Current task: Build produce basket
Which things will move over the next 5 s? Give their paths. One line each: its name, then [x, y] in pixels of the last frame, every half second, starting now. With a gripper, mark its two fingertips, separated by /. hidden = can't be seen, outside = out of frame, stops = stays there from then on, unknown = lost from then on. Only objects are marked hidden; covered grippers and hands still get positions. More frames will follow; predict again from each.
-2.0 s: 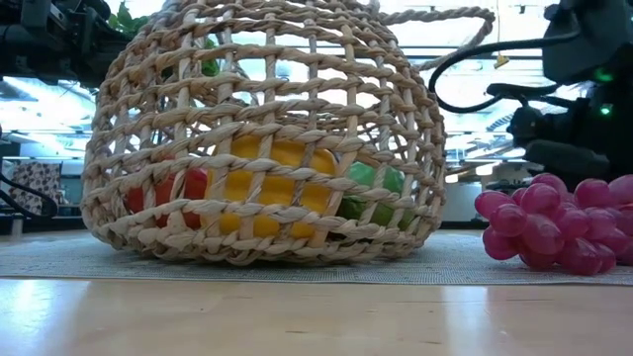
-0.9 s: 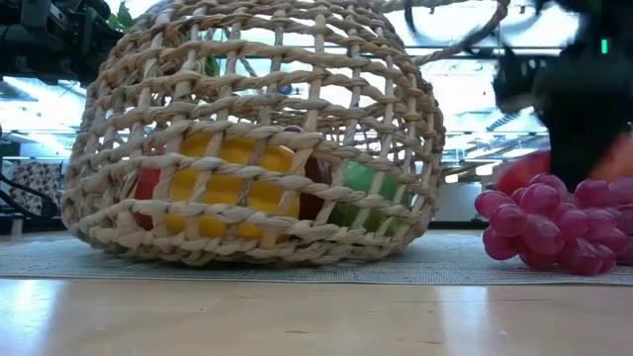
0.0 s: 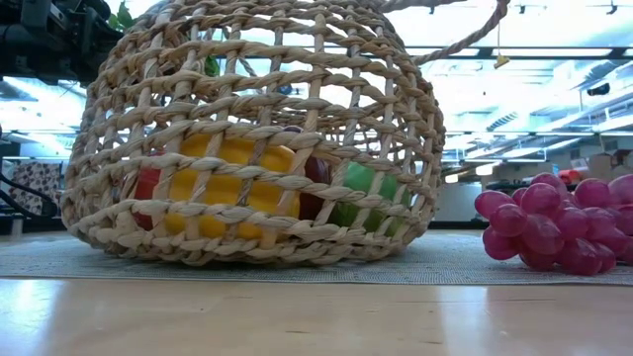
red-orange mango: hidden hidden hidden [297, 36] [267, 77] [227, 117] [186, 156] [154, 188] stops
right gripper: outside outside outside [297, 39]/[286, 45] [284, 86]/[270, 90] [357, 80]/[342, 78] [430, 74]/[415, 67] [497, 82]/[486, 71] [540, 146]/[550, 141] [551, 162]/[585, 154] [562, 177]/[608, 168]

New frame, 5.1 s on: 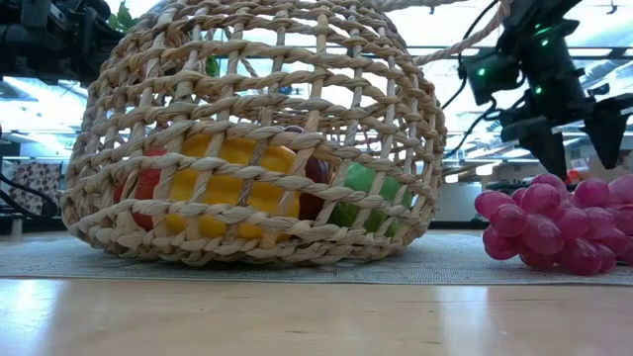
right gripper: [564, 180]/[610, 171] [556, 196]/[609, 184] [540, 197]/[578, 187] [523, 197]/[547, 190] [511, 200]/[523, 194] [536, 223]/[542, 216] [539, 223]/[546, 216] [464, 123]/[486, 123] [396, 40]/[430, 45] [367, 20]/[401, 22] outside

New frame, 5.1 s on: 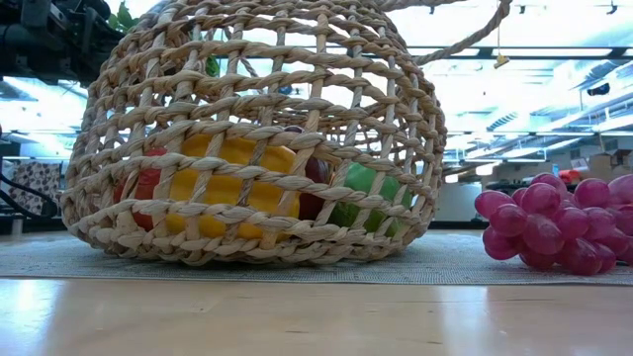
red-orange mango: [154, 188] [154, 188] [154, 188] [154, 188] [154, 188] [154, 188] [154, 188] [143, 183] [129, 177] stops
orange-red round fruit: hidden hidden hidden hidden hidden hidden [258, 54] [281, 106] [311, 171] [316, 184] [316, 184]
right gripper: outside outside [341, 47]/[351, 51] [337, 42]/[347, 46] [330, 32]/[341, 37] [316, 31]/[325, 31] [275, 61]/[267, 38] outside outside outside outside

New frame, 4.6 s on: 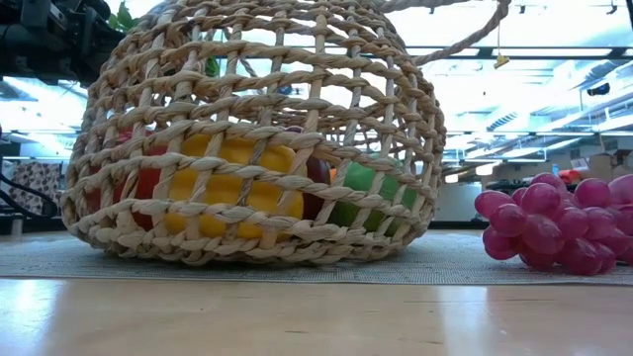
dark red fruit: hidden hidden hidden hidden hidden hidden hidden [618, 196] hidden [591, 160] [496, 28]
right gripper: outside outside outside outside outside outside outside [589, 184]/[628, 177] [593, 219]/[626, 212] [554, 163]/[605, 158] outside

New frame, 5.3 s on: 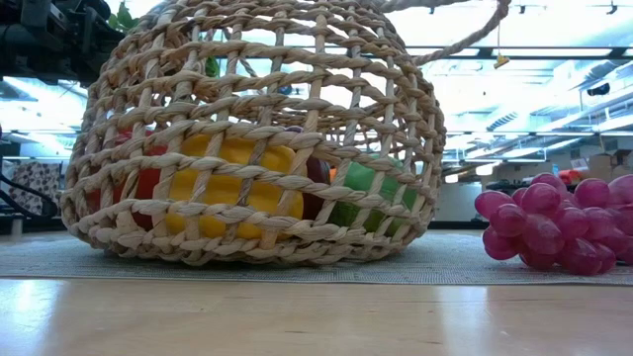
dark red fruit: hidden hidden [261, 62] [269, 106] [275, 134] stops

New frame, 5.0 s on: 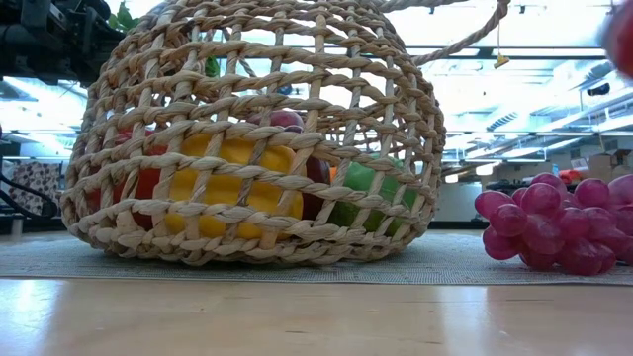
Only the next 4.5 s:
red apple: [623, 42] hidden hidden hidden hidden hidden [257, 83] [224, 102] [185, 121] [166, 129]
right gripper: outside outside outside outside outside outside [277, 93]/[261, 79] outside outside [530, 43]/[493, 12]

